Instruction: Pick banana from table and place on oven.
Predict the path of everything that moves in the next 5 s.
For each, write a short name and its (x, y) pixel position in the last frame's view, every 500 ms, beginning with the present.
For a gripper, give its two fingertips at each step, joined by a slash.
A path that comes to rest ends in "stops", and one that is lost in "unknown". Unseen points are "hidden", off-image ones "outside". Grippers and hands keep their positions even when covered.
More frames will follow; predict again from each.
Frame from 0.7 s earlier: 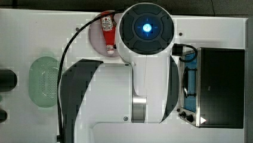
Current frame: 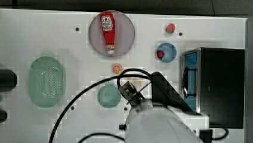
peeled toy banana: (134, 87) (134, 87) hidden hidden hidden hidden hidden hidden (163, 75) hidden (213, 95)
gripper: (153, 115)/(132, 91) (146, 91)/(131, 73) (142, 87)/(130, 73) (139, 90)/(129, 77) (136, 91)/(128, 82) (136, 86)/(131, 80) (137, 88)/(132, 81) (153, 86)/(145, 76) (196, 85)/(189, 75) (232, 98)/(225, 92) (235, 97)/(219, 86)

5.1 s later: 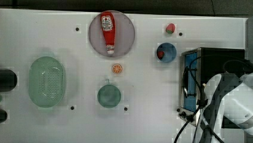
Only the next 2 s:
gripper: (239, 96)/(220, 84) (231, 95)/(210, 83) (184, 80)/(161, 62) (132, 88)/(109, 68) (154, 92)/(137, 71)

